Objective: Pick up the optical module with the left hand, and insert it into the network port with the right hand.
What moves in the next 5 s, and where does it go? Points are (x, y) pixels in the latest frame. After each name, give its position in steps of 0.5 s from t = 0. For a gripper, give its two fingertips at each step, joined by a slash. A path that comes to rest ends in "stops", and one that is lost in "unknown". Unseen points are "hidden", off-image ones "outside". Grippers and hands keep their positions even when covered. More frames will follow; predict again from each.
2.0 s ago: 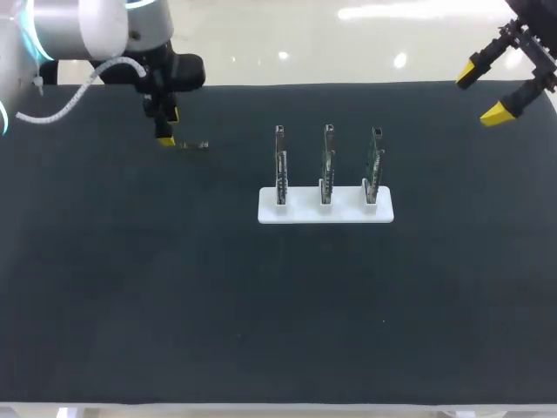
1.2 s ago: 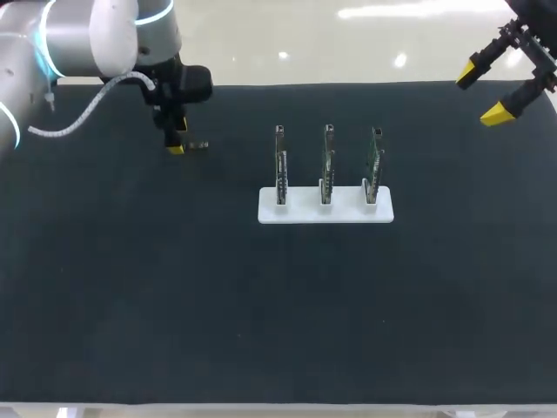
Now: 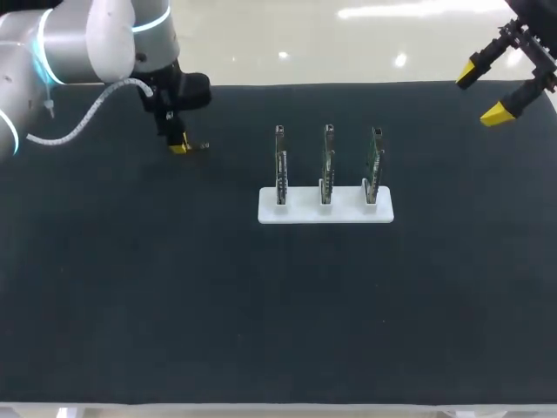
small metal optical module: (193, 145) (182, 130) (171, 114) (171, 109) (171, 108) (197, 104) (237, 104) (251, 103) (250, 100) stops
robot's left gripper: (182, 142)/(180, 154) (173, 128)/(169, 139) (162, 115)/(156, 125) (167, 112)/(158, 121) (164, 114)/(156, 125) (190, 110)/(181, 120) (245, 115)/(238, 126) (258, 113)/(255, 126) (252, 107)/(251, 121) stops

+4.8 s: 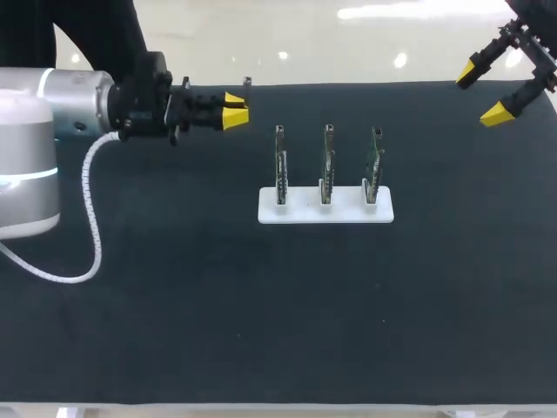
robot's right gripper: (483, 122)/(461, 87) (483, 122)/(461, 87) (476, 119)/(455, 85) (410, 101)/(397, 67) (333, 96)/(332, 63) (332, 99)/(331, 65) (304, 90)/(309, 59) (247, 94)/(261, 61) (236, 101)/(250, 66) (237, 100)/(246, 66) (234, 92)/(239, 74)

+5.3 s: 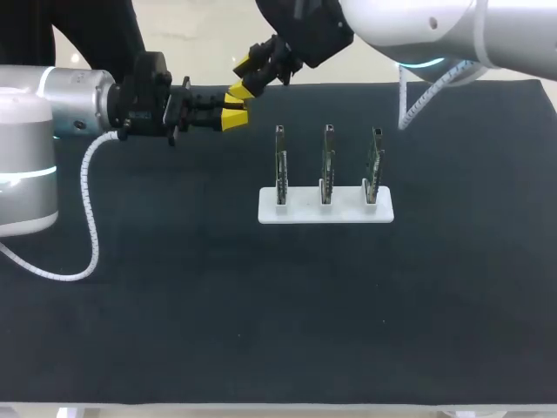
small metal optical module: (246, 98) (246, 98) (247, 97) (248, 97) (249, 98) (252, 98) (273, 101) (319, 107) (360, 112) (376, 112) (378, 112)
robot's left gripper: (248, 104)/(246, 119) (248, 104)/(246, 119) (248, 104)/(246, 119) (249, 95)/(244, 131) (209, 100)/(198, 137) (191, 94)/(176, 131) stops
robot's right gripper: (235, 94)/(239, 76) (237, 94)/(240, 79) (240, 90)/(241, 84) (240, 90)/(242, 84) (242, 91)/(243, 85) (243, 91)/(244, 85) (259, 92)/(260, 86) (320, 100)/(319, 94) (357, 106)/(355, 100) (374, 107)/(372, 101) (374, 106)/(372, 101)

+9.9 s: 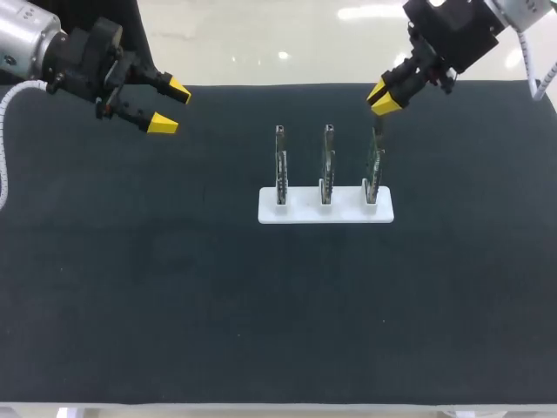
small metal optical module: (379, 117) (379, 117) (379, 117) (379, 117) (379, 117) (379, 117) (379, 118) (379, 122) (378, 131) stops
robot's right gripper: (375, 110)/(373, 105) (377, 110)/(375, 105) (378, 110)/(375, 104) (377, 110)/(375, 104) (377, 110)/(375, 104) (379, 109)/(376, 104) (378, 109)/(375, 104) (376, 116)/(374, 111) (379, 127)/(370, 105) (381, 123)/(374, 106) (378, 118)/(378, 118)

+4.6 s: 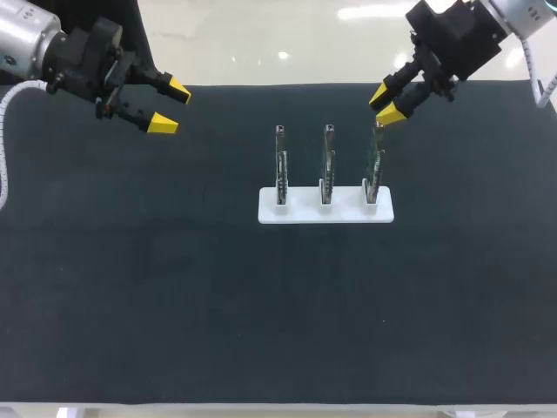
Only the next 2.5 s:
robot's right gripper: (380, 120)/(375, 108) (378, 119)/(378, 119) (377, 123)/(377, 123) (377, 128)/(377, 127) (377, 130)/(377, 130) (377, 116)/(377, 115)

